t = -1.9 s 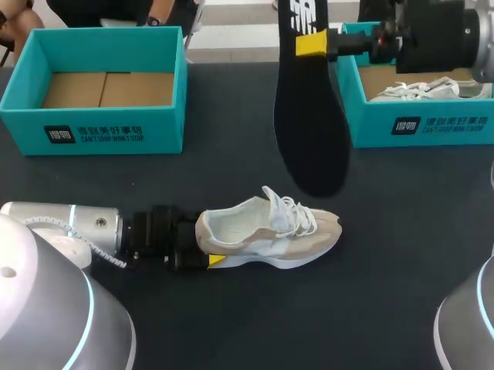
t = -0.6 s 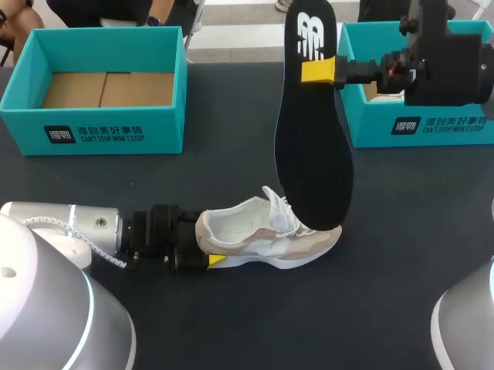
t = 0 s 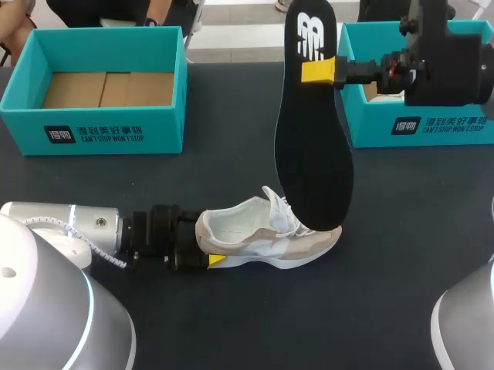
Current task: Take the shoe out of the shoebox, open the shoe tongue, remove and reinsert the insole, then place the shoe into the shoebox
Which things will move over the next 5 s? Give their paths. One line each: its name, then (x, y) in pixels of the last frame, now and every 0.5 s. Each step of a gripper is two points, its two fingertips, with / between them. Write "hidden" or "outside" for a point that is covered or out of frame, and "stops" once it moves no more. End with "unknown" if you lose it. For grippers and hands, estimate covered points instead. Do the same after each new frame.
robot's left gripper: (222, 226)/(225, 258) (216, 218)/(220, 254) (214, 211)/(215, 245) (216, 210)/(216, 245) (213, 201)/(216, 234) (219, 197)/(226, 230) (221, 199)/(228, 233) (225, 199)/(228, 235) stops

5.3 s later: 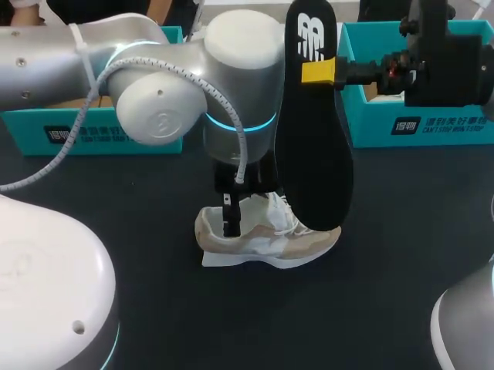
white and beige sneaker: (267, 233) (267, 233) (267, 233) (267, 233) (267, 233) (267, 233) (267, 233) (267, 230) (267, 223) (267, 214) (262, 207)
robot's left gripper: (227, 201)/(230, 238) (226, 201)/(230, 238) (226, 201)/(230, 238) (234, 194)/(237, 230) (240, 185)/(241, 220) (254, 197)/(254, 226) (257, 214)/(258, 226) (253, 215)/(253, 225) (251, 218)/(250, 219) (265, 196)/(264, 197) (264, 193)/(263, 193)

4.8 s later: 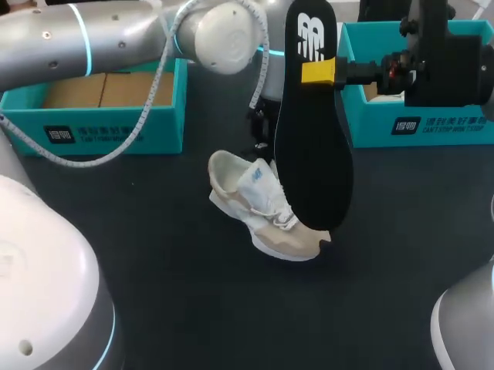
white and beige sneaker: (267, 207) (255, 205) (250, 217) (247, 231) (246, 237) stops
black and blue insole: (313, 121) (313, 121) (313, 121) (313, 121) (313, 121) (313, 121) (313, 121) (313, 121) (322, 121) (336, 123) (350, 131)
robot's left gripper: (265, 192)/(264, 193) (261, 194)/(259, 194) (258, 195)/(257, 194) (255, 218)/(253, 218) (259, 229)/(257, 229) (283, 212)/(252, 209) (289, 168)/(245, 171) (268, 155)/(224, 165) (268, 150)/(226, 168) (257, 120)/(222, 149) (246, 101)/(224, 139)
robot's right gripper: (302, 78)/(302, 78) (302, 78)/(302, 78) (302, 78)/(302, 78) (302, 78)/(302, 78) (302, 78)/(302, 78) (302, 78)/(302, 78) (302, 78)/(302, 78) (302, 78)/(302, 78) (305, 75)/(305, 75) (324, 74)/(324, 75) (343, 88)/(343, 89)

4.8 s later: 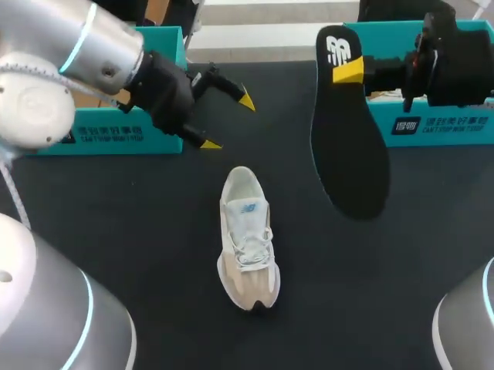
black and blue insole: (347, 127) (353, 136) (349, 136) (344, 137) (323, 126) (301, 119) (291, 123) (288, 125) (264, 127) (226, 134) (214, 136)
robot's left gripper: (251, 112)/(222, 146) (234, 90)/(224, 132) (231, 88)/(233, 130) (235, 94)/(238, 134) (250, 105)/(254, 143) (273, 104)/(277, 138) (286, 111)/(288, 131) (289, 125)/(289, 128) (267, 128)/(268, 130) (228, 134)/(229, 136) (215, 135)/(215, 138)
robot's right gripper: (332, 81)/(332, 83) (346, 92)/(346, 93) (343, 101)/(343, 102) (342, 100)/(342, 101) (319, 89)/(319, 90) (290, 88)/(290, 89) (281, 93)/(281, 94) (279, 95)/(279, 96) (293, 84)/(294, 113) (331, 89)/(330, 127) (342, 90)/(343, 129)

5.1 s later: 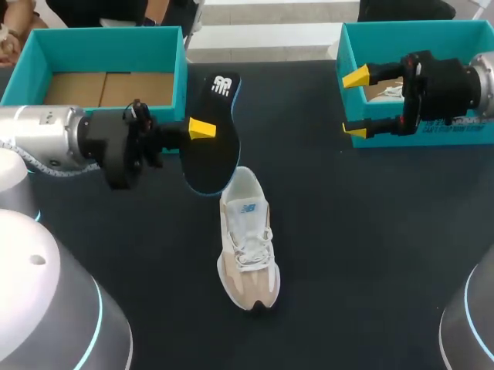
black and blue insole: (212, 136) (213, 134) (212, 123) (213, 107) (214, 108) (223, 126) (233, 144) (236, 150) (238, 157) (240, 160) (240, 160)
robot's left gripper: (215, 135)/(215, 138) (215, 132)/(216, 135) (215, 127)/(215, 131) (216, 110)/(215, 114) (216, 108)/(215, 111) (225, 122)/(225, 123) (235, 132)/(235, 130) (237, 138)/(237, 136) (241, 140)/(241, 138) stops
robot's right gripper: (342, 90)/(343, 129) (342, 90)/(343, 129) (342, 90)/(343, 129) (342, 90)/(343, 129) (342, 90)/(343, 129) (342, 90)/(343, 129) (342, 90)/(343, 129) (342, 90)/(343, 129) (342, 90)/(343, 129) (331, 94)/(338, 133) (303, 105)/(330, 137)

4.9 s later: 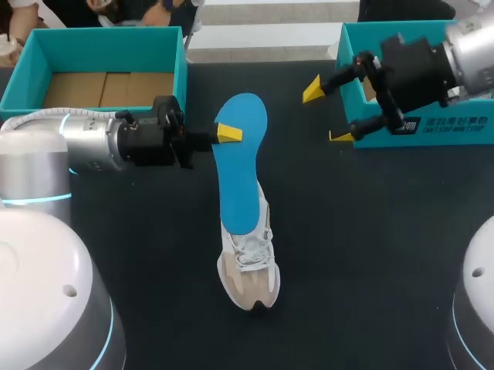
robot's right gripper: (304, 104)/(328, 137) (302, 103)/(334, 133) (278, 105)/(322, 127) (238, 109)/(292, 117) (231, 110)/(287, 109) (212, 134)/(267, 135) (214, 135)/(268, 135) (217, 113)/(273, 117) (256, 116)/(307, 125) (279, 116)/(321, 132) (281, 128)/(314, 149)

